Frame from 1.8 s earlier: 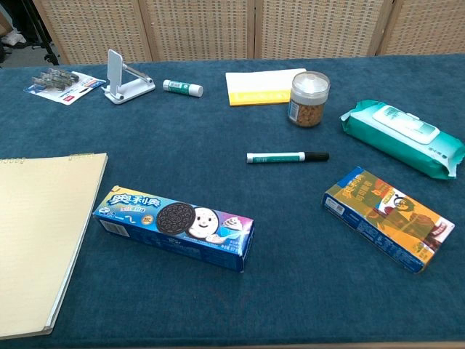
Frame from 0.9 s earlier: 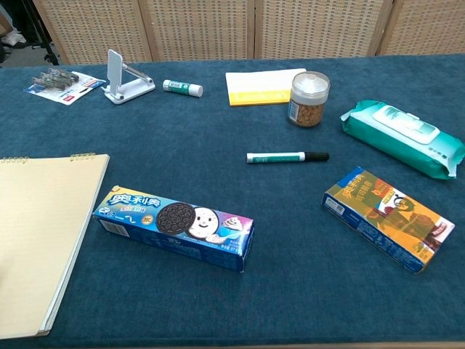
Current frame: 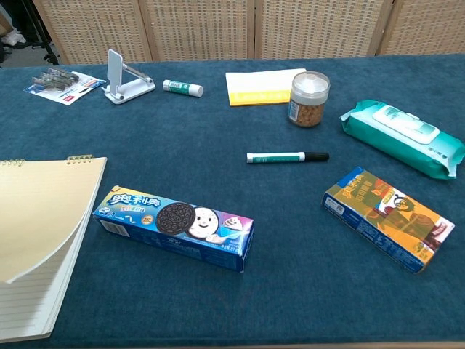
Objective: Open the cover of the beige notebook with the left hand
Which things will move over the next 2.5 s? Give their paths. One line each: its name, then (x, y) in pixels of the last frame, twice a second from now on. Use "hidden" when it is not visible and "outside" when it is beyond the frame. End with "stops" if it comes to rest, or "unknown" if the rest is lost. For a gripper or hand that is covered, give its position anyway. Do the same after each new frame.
beige spiral notebook: (40, 241) (38, 221) (38, 190) (42, 162) (48, 180) (51, 196)

